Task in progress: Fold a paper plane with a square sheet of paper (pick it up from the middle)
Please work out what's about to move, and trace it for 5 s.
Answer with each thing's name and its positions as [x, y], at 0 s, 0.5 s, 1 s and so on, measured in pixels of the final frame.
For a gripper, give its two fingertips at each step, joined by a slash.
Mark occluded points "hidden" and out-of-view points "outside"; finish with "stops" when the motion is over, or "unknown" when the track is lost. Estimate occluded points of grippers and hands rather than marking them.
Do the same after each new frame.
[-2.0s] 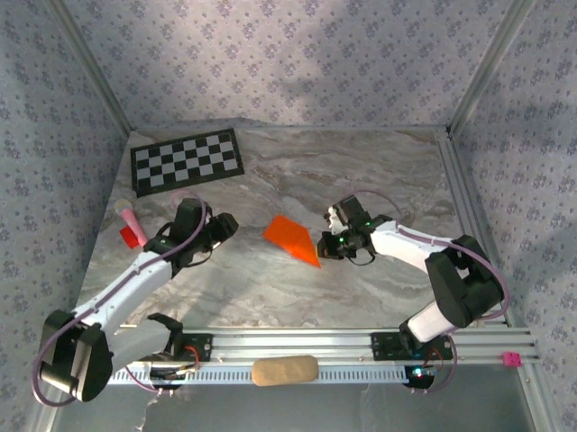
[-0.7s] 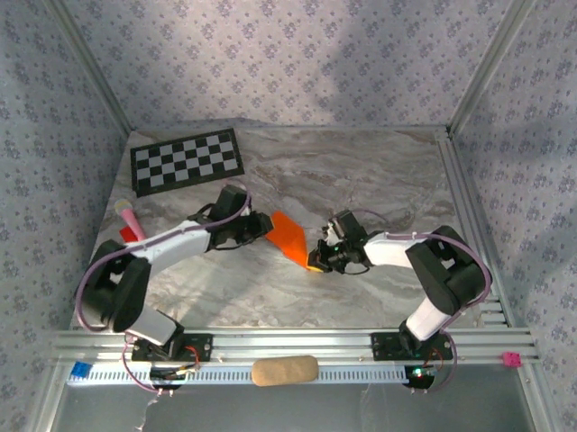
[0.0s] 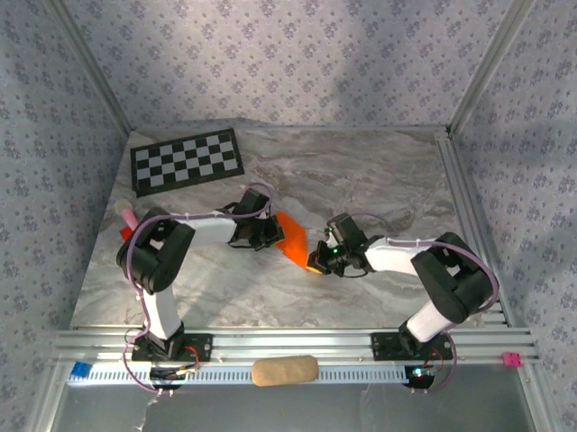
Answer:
orange folded paper: [289, 239] [289, 239] [289, 241] [290, 249] [290, 249] [291, 250] [294, 252] stops
robot's right gripper: [308, 266]/[308, 266] [307, 269]/[307, 269] [307, 274]/[308, 274] [317, 255]/[322, 258] [312, 254]/[317, 257] [311, 256]/[316, 258] [310, 253]/[318, 257] [310, 250]/[317, 254] [311, 250]/[318, 255] [308, 247]/[315, 251] [309, 248]/[311, 250]

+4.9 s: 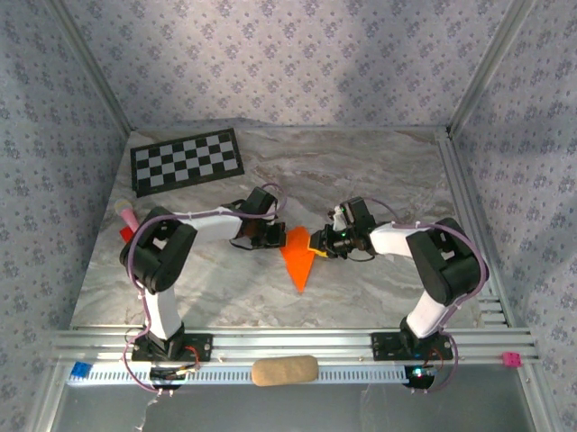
orange folded paper: [298, 254] [301, 251] [301, 251] [300, 251] [300, 251] [300, 250] [299, 250] [299, 251] [299, 251] [303, 246] [308, 240]
robot's left gripper: [283, 244]/[284, 244] [282, 237]/[284, 236] [295, 244]/[298, 243] [292, 252]/[293, 252] [292, 253]/[293, 253] [291, 253]/[292, 253] [291, 253]/[292, 253] [291, 253]/[292, 253] [291, 253]/[292, 253] [286, 244]/[294, 242] [294, 253]/[306, 257]
robot's right gripper: [308, 247]/[312, 249] [311, 250]/[311, 250] [315, 249]/[316, 249] [312, 248]/[314, 250] [309, 245]/[314, 250] [307, 243]/[312, 247] [307, 245]/[313, 248] [306, 242]/[311, 246] [308, 244]/[310, 246] [313, 242]/[313, 242] [320, 237]/[320, 237]

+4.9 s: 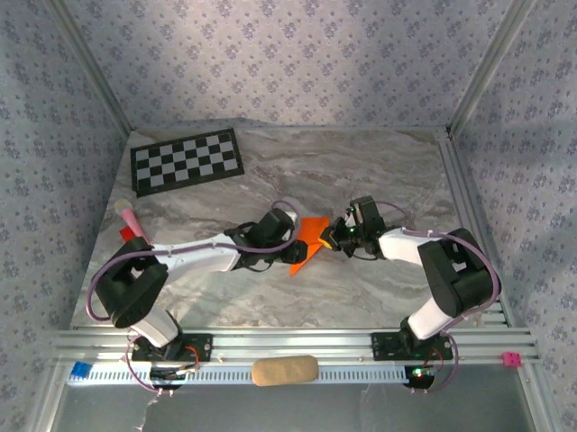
robot's left gripper: [292, 250]/[304, 251] [299, 257]/[312, 264] [296, 257]/[305, 262] [298, 259]/[303, 262] [298, 260]/[302, 262] [300, 260]/[301, 261] [299, 261]/[300, 262] stops
robot's right gripper: [320, 239]/[320, 239] [320, 236]/[320, 236] [320, 236]/[320, 236] [320, 236]/[320, 237] [320, 236]/[320, 236] [322, 232]/[324, 236] [338, 229]/[345, 237] [343, 232]/[348, 236] [333, 231]/[338, 233] [308, 242]/[310, 242] [301, 241]/[302, 241]

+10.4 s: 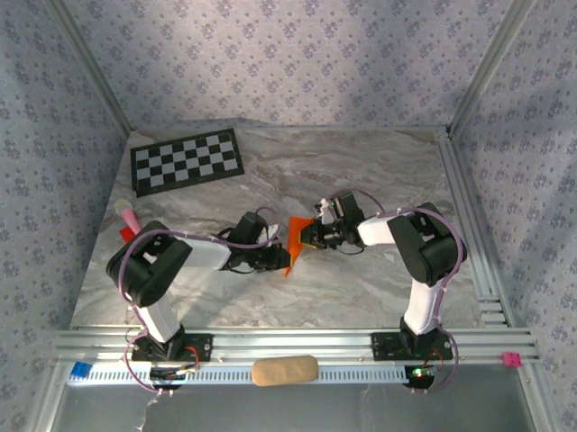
robot's left gripper: [290, 265]/[292, 265] [289, 269]/[290, 269] [287, 272]/[288, 271] [281, 264]/[288, 262] [300, 251]/[301, 251] [300, 258]/[301, 258] [296, 264]/[297, 263] [292, 269]/[293, 269] [292, 269]/[293, 269] [292, 269]/[293, 269] [287, 276]/[289, 276]

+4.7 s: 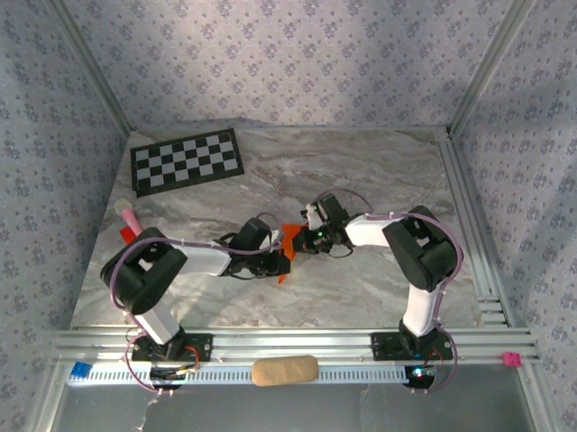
robot's left gripper: [290, 271]/[291, 271] [287, 278]/[288, 278] [282, 288]/[283, 288] [279, 258]/[279, 258] [289, 254]/[289, 254] [291, 257]/[292, 257] [290, 264]/[291, 264] stops
robot's right gripper: [293, 249]/[294, 249] [293, 249]/[294, 249] [293, 248]/[294, 249] [293, 247]/[294, 247] [293, 245]/[294, 246] [293, 245]/[294, 245] [306, 237]/[308, 237] [296, 247]/[297, 247] [307, 236]/[308, 236] [319, 225]/[320, 226] [298, 235]/[301, 235]

